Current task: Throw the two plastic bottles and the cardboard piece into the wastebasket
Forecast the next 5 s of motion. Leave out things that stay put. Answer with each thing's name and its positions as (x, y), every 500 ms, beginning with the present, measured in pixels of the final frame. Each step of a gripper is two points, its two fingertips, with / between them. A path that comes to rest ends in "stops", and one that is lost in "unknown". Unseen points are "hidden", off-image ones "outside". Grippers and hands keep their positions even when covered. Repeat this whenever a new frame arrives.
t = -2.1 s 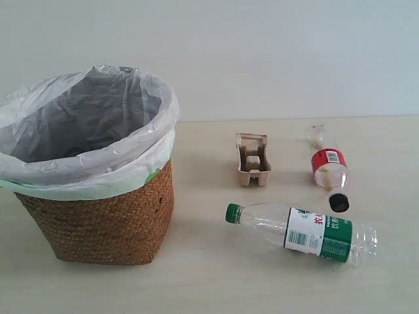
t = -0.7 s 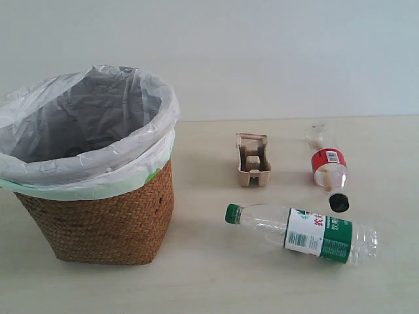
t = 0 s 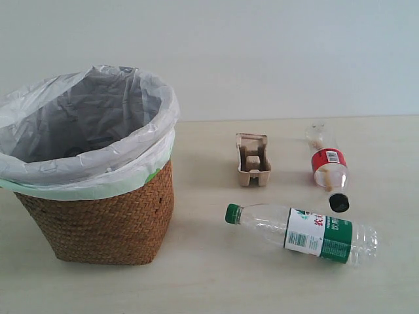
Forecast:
green-label plastic bottle: (304, 232) (304, 232) (304, 232) (304, 232) (304, 234) (304, 243) (302, 235) (293, 187) (288, 108) (317, 44) (286, 46)
robot's right gripper: outside outside (349, 181)/(353, 177) (307, 241)/(318, 209) (309, 249)/(315, 213) (299, 274)/(309, 240) (301, 276)/(310, 247) (275, 208)/(296, 186) (257, 63)/(295, 64) (262, 56)/(300, 52) (320, 95)/(359, 91)

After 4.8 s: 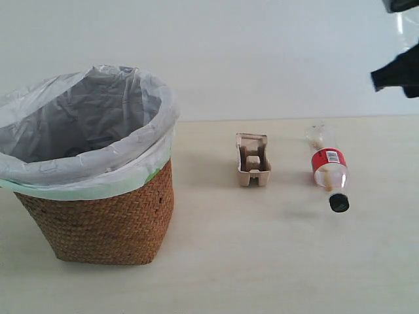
green-label plastic bottle: (416, 43) (90, 51) (84, 175) (85, 190) stops
red-label plastic bottle: (328, 164) (328, 164) (328, 164) (328, 164) (328, 164) (328, 164) (328, 164) (326, 163) (323, 162) (323, 140) (329, 104)
robot's right gripper: outside outside (279, 39)/(325, 38) (311, 97)/(353, 95) (311, 135)/(348, 133) (315, 154)/(351, 152) (312, 164)/(348, 162) (312, 167)/(340, 166) (308, 181)/(339, 181) (308, 179)/(338, 178) (319, 100)/(353, 99)

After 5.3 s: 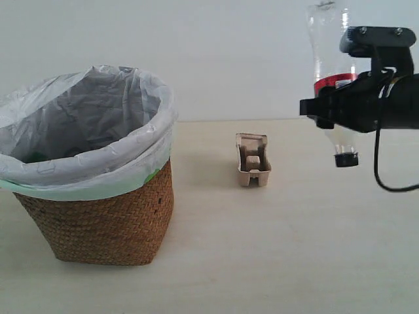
red-label plastic bottle: (334, 82) (302, 101) (336, 91) (297, 57) (311, 54) (203, 59) (54, 90) (69, 116) (85, 143) (92, 153) (92, 153)
robot's right gripper: (310, 111)/(345, 109) (261, 128)/(296, 123) (335, 132)/(373, 133) (247, 84)/(284, 86) (336, 102)/(377, 100) outside outside (237, 59)/(286, 58) (238, 126)/(279, 121) (233, 112)/(273, 108) (233, 110)/(274, 107)

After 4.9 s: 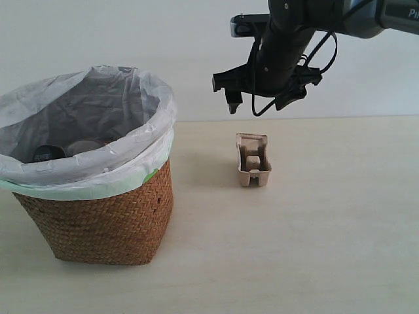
robot's right gripper: (233, 111)/(274, 107) (236, 114)/(277, 110) (241, 113)/(282, 108) (242, 114)/(283, 108) (249, 113)/(290, 107) (251, 114)/(293, 107) (259, 117)/(301, 112) (251, 124)/(292, 120) (240, 145)/(277, 141) (232, 157)/(267, 156) (231, 166)/(266, 165)

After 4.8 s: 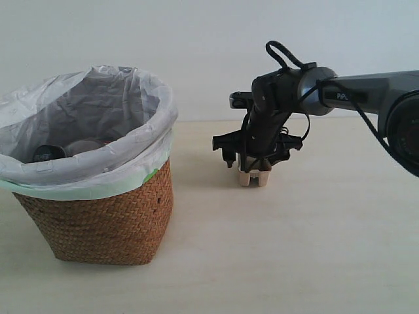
brown molded cardboard piece: (253, 160) (253, 160) (252, 154) (267, 130) (301, 87) (329, 94) (356, 101) (353, 96) (340, 85) (322, 75) (288, 68)
robot's right gripper: (231, 164)/(266, 163) (236, 166)/(261, 165) (236, 160)/(261, 160) (249, 127)/(277, 125) (280, 91)/(302, 89) (279, 93)/(301, 91) (339, 113)/(363, 110) (328, 104)/(352, 105) (308, 81)/(330, 84) (278, 101)/(299, 105) (186, 42)/(209, 50)

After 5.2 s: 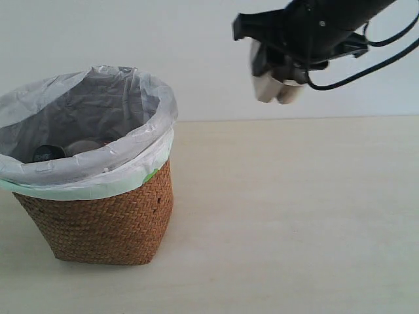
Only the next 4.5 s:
brown molded cardboard piece: (277, 65) (198, 91) (120, 117) (115, 124) (115, 130) stops
robot's right gripper: (261, 71)/(284, 73) (197, 52)/(218, 60) outside (262, 35)/(294, 41) (306, 51)/(306, 51) (373, 79)/(373, 79) outside outside outside outside

